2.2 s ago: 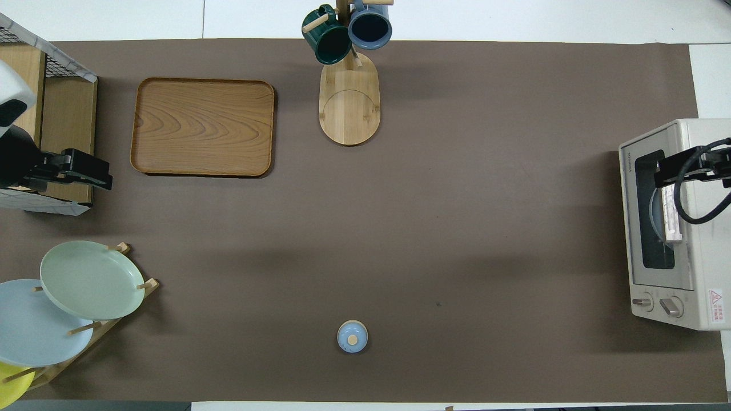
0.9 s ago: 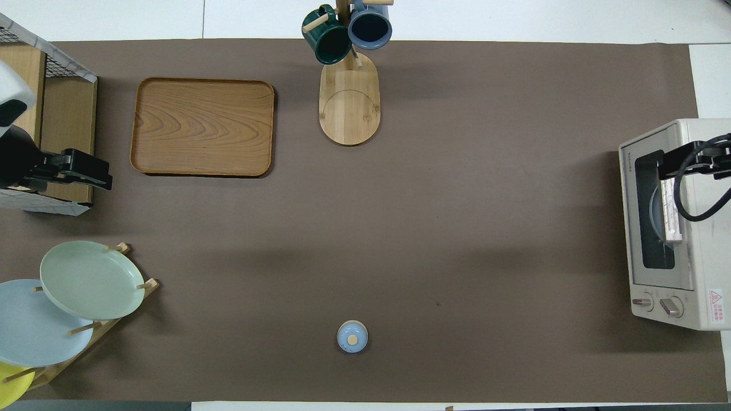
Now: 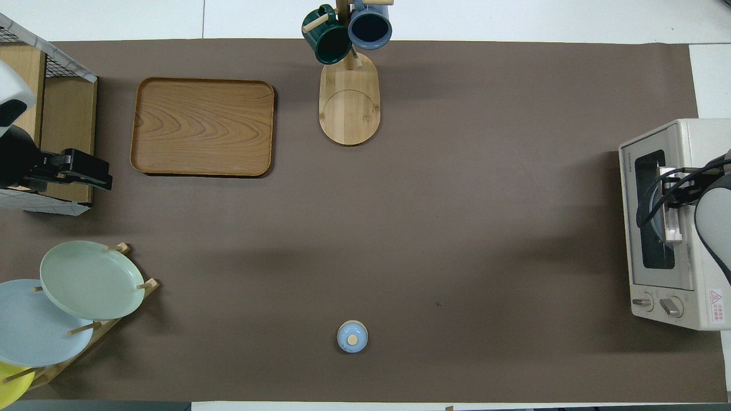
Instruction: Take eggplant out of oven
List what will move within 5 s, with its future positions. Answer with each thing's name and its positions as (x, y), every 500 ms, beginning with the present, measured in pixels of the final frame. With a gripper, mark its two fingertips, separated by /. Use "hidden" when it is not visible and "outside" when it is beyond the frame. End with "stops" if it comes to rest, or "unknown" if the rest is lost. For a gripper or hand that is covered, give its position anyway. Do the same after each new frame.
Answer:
toaster oven door: (657, 209) (655, 209) (620, 209) (598, 213) (592, 215) stops
light blue plate: (689, 212) (689, 212) hidden hidden hidden (689, 212) hidden hidden (644, 209) hidden hidden
robot's right gripper: (673, 202)/(672, 202) (663, 203)/(662, 203) (594, 205)/(594, 205) (553, 203)/(552, 203) (544, 202)/(543, 202) (532, 196)/(530, 196) (602, 205)/(572, 201) (614, 210)/(585, 209) (603, 214)/(590, 214) (598, 212)/(596, 212) (529, 211)/(528, 211)

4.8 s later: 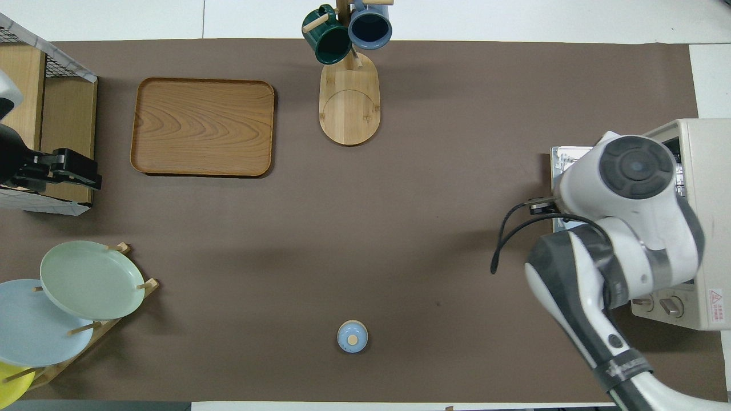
toaster oven door: (592, 215) (592, 215) (592, 215) (592, 215) (592, 215) (592, 215) (592, 215) (592, 215) (592, 215) (594, 213) (636, 208)
light blue plate: hidden (516, 200) (403, 208) (368, 219) (359, 225) stops
dark purple eggplant: hidden (524, 194) (414, 204) (383, 220) (359, 228) stops
robot's left gripper: (93, 181)/(41, 184) (95, 180)/(34, 183) (94, 180)/(39, 183) (95, 179)/(33, 183) (95, 179)/(33, 183) (98, 171)/(38, 175) (214, 164)/(162, 180) (334, 180)/(295, 202) (359, 185)/(326, 209) (357, 197)/(328, 218) (351, 202)/(336, 213)
robot's right gripper: (556, 207)/(555, 208) (472, 209)/(471, 209) (350, 204)/(349, 203) (312, 219)/(311, 219) (327, 206)/(314, 203) (425, 166)/(421, 166) (525, 191)/(524, 191) (531, 208)/(531, 208) (543, 213)/(542, 213) (553, 213)/(553, 213) (624, 206)/(623, 206)

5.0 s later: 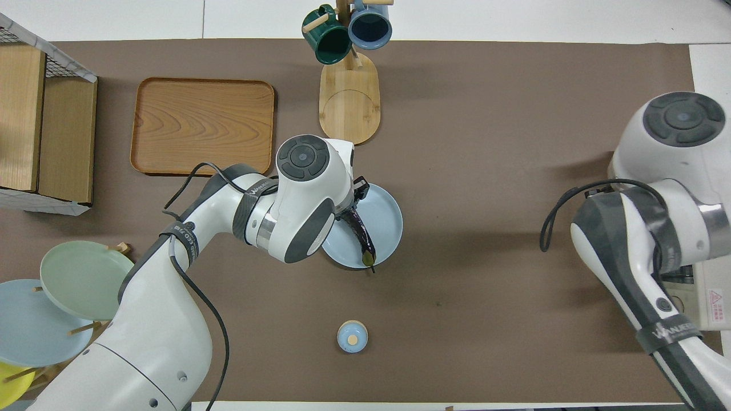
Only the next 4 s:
toaster oven door: (635, 208) (657, 209) stops
dark purple eggplant: (354, 228) (324, 203) (214, 155) (184, 136) (192, 132) stops
robot's left gripper: (351, 202)/(336, 213) (333, 177)/(316, 187) (214, 127)/(195, 133) (192, 113)/(175, 116) (198, 108)/(181, 111) (204, 111)/(168, 115) (163, 97)/(117, 104) (94, 132)/(31, 142) (104, 190)/(42, 199)
robot's right gripper: (620, 206)/(619, 206) (665, 207)/(664, 207) (679, 200)/(666, 200) (694, 196)/(635, 198) (705, 190)/(643, 192) (712, 186)/(649, 188) (720, 186)/(656, 188) (729, 187)/(666, 185) (730, 183)/(667, 181)

